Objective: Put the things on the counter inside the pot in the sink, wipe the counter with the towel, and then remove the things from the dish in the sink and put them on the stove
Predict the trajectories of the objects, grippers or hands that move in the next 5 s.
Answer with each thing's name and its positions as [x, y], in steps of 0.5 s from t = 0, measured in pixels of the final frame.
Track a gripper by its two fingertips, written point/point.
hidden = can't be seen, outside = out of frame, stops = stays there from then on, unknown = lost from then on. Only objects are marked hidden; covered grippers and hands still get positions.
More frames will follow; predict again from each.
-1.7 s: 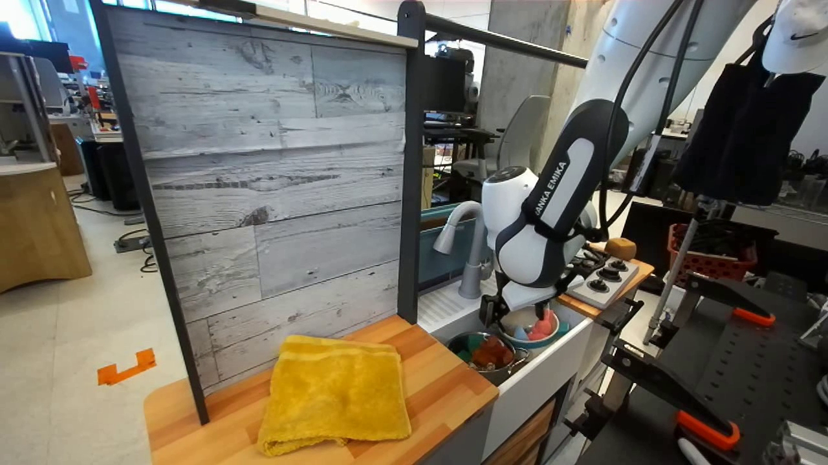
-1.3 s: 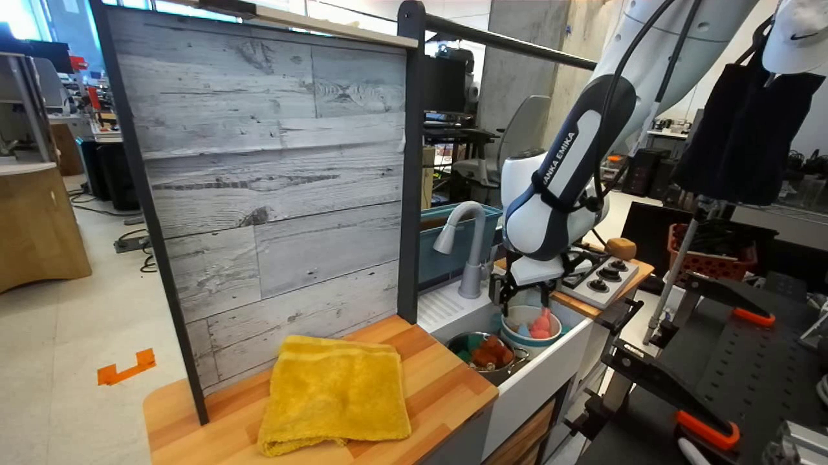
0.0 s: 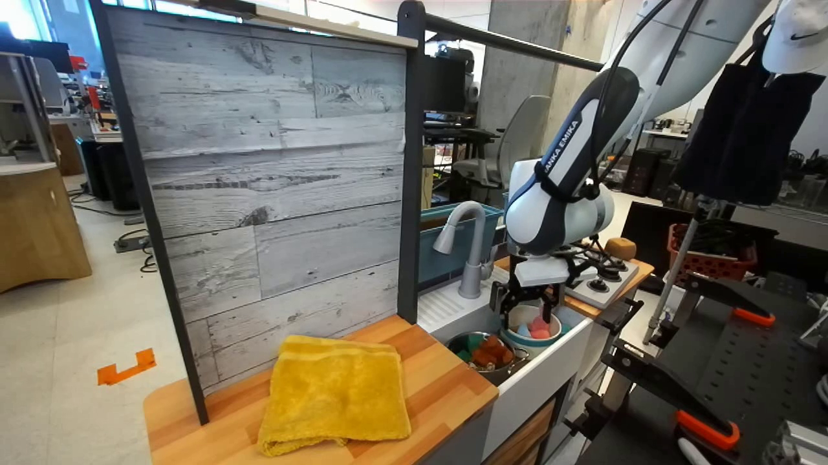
blue plush toy: [524, 332] [524, 332] [522, 332] [524, 323] [528, 311] [532, 299] [557, 274] [580, 253] [577, 260] stops
pink plush toy: [541, 327] [541, 327] [534, 326] [530, 324] stops
gripper: [546, 322]/[508, 328] [558, 315]/[521, 320] [550, 330]/[513, 336] [539, 340]/[524, 342] [523, 338]/[522, 338] [533, 301]/[532, 301] [574, 247]/[573, 247] [593, 247]/[581, 246] [560, 267]/[528, 261] [535, 296]/[511, 292] [540, 308]/[514, 305]

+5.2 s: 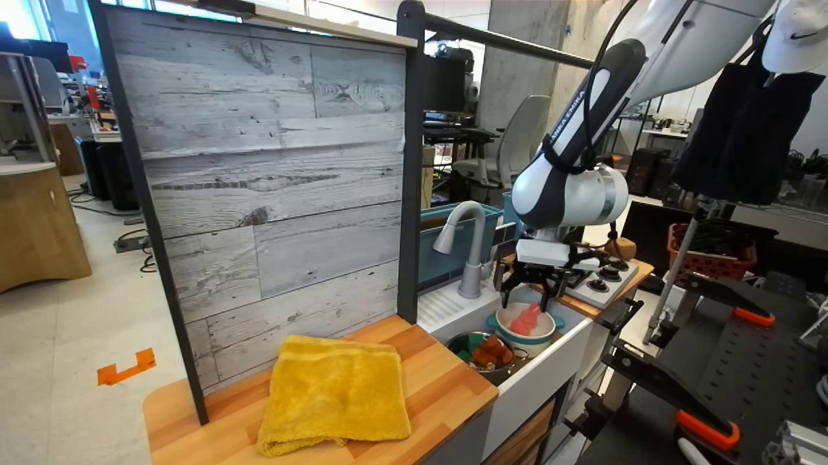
gripper: [542, 311]/[507, 308] [536, 324]/[501, 321] [538, 325]/[503, 322] [538, 321]/[504, 318] [530, 307]/[499, 305] [543, 297]/[511, 295] [543, 311]/[527, 312] [546, 320]/[526, 323] [544, 326]/[522, 330] [546, 331]/[515, 337] [536, 336]/[516, 340]

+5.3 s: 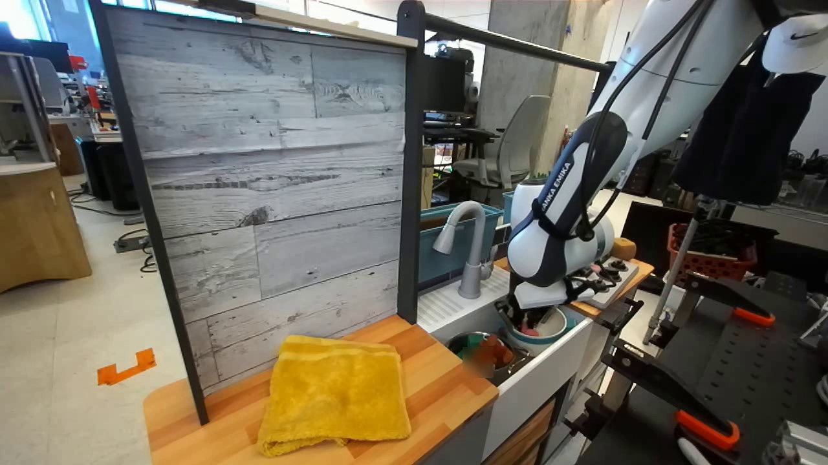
pink plush toy: [527, 329] [559, 295] [591, 261] [597, 245] [586, 244] [578, 249] stops
gripper: [529, 336]/[519, 338] [538, 296]/[532, 297] [593, 249]/[587, 248] [599, 246]/[594, 244] [595, 243]/[590, 240] [583, 252]/[563, 238] [571, 248]/[538, 235] [544, 258]/[508, 250] [535, 293]/[498, 292] [530, 269]/[504, 277] [529, 269]/[503, 277]

